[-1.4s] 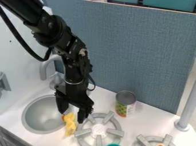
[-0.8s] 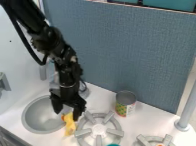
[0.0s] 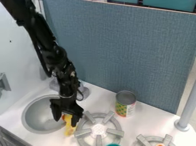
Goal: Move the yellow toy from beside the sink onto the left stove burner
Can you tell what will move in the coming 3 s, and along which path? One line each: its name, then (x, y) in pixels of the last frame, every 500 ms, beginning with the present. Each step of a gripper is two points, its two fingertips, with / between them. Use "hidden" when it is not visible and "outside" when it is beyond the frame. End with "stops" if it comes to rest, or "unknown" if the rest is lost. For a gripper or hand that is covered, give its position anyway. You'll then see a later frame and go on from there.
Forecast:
yellow plush duck: (70, 124) (67, 125) (62, 123) (71, 121) (80, 122) (87, 124) (94, 127)
black robot gripper: (57, 121)/(73, 126) (61, 126)/(72, 129) (58, 125)/(67, 128) (68, 121)/(75, 125) (77, 122)/(84, 127) (82, 124)/(92, 130) (88, 126)/(99, 133)

